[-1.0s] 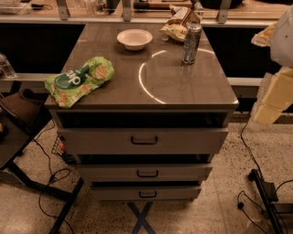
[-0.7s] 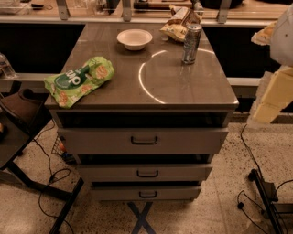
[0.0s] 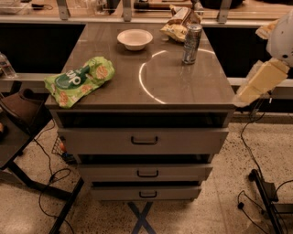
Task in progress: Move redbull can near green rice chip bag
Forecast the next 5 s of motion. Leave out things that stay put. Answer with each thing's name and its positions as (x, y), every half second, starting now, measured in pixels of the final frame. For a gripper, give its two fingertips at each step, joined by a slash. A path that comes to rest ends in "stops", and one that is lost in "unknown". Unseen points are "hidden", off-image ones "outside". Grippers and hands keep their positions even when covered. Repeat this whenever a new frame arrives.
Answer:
silver redbull can: (192, 44) (192, 44) (192, 44) (192, 44) (192, 44) (192, 44) (192, 44) (192, 44) (192, 44) (188, 44) (186, 45)
robot gripper: (237, 102)/(257, 32) (228, 81)/(266, 24) (224, 66)/(273, 15) (218, 62)/(266, 14) (199, 51)/(242, 14) (182, 40)/(222, 13) (177, 39)/(215, 16) (174, 39)/(208, 19) (172, 40)/(198, 22) (176, 36)/(186, 27) (176, 35)/(184, 28)

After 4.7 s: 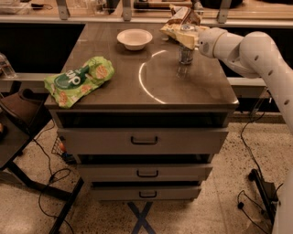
silver redbull can: (187, 44) (185, 45) (184, 41) (184, 34) (188, 25) (183, 36) (171, 48) (151, 56) (135, 65) (126, 71) (126, 71)
robot gripper: (177, 35)/(185, 27) (176, 36)/(184, 28) (174, 31)/(183, 24) (174, 24)/(183, 16) (178, 14)/(187, 5) (173, 24)/(183, 15) (161, 35)/(172, 27) (139, 47)/(150, 36) (121, 60)/(132, 47) (111, 69)/(120, 54) (111, 69)/(121, 53)

